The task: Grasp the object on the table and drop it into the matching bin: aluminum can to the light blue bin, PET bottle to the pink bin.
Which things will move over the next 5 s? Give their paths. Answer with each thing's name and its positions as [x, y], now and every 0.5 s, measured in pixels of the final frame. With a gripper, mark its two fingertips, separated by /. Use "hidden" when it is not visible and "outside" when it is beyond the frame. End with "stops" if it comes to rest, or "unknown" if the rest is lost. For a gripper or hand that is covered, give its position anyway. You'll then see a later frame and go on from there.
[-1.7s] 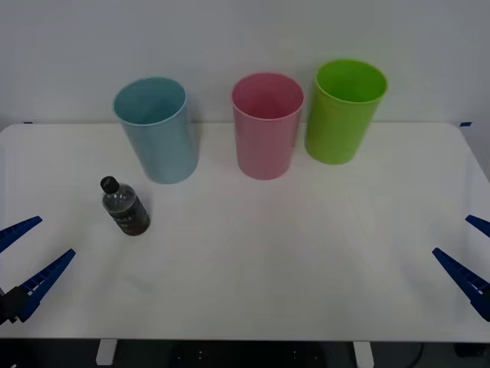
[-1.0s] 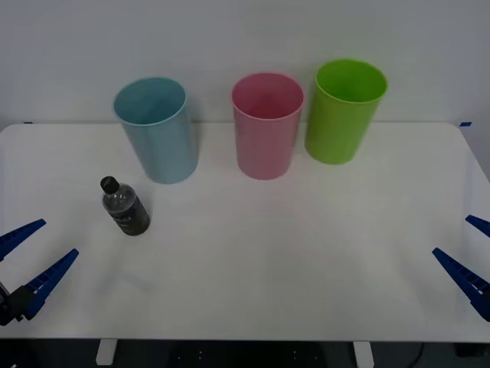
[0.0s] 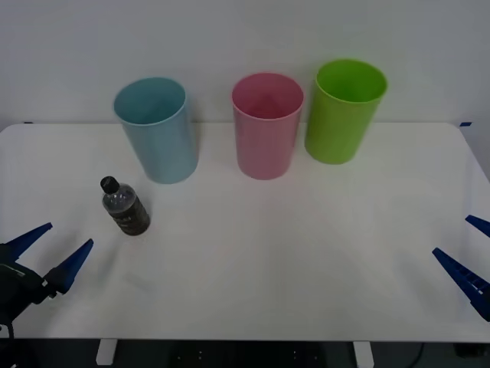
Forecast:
PET bottle with dark drink: [126, 208] [126, 208] [126, 208] [126, 208] [126, 208] [126, 208] [124, 207] [114, 204] [92, 191] [80, 173] [102, 137]
robot's left gripper: [87, 240]/[49, 226] [106, 237]/[67, 225] [121, 231]/[84, 219] [132, 221]/[96, 209] [143, 211]/[108, 200] [149, 208]/[114, 197] [137, 205]/[124, 200] [125, 203]/[119, 201] [102, 198]/[95, 196] [93, 167]/[86, 166] [119, 126]/[113, 125]

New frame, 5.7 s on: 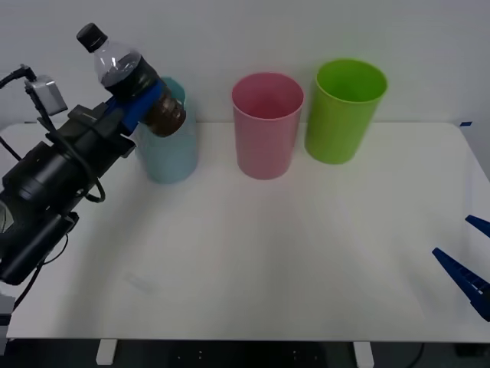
PET bottle with dark drink: [136, 84] [186, 61] [227, 48] [259, 43] [267, 42] [277, 95] hidden hidden hidden hidden hidden
robot's left gripper: [151, 80]/[145, 79] [198, 58]/[192, 56] [238, 46]/[231, 44] [270, 41]/[263, 38] [279, 41]/[271, 38] [292, 44]/[255, 31] [277, 46]/[238, 34] [243, 63]/[208, 50] [192, 90]/[158, 74] [145, 136]/[112, 113] [93, 192]/[59, 160]

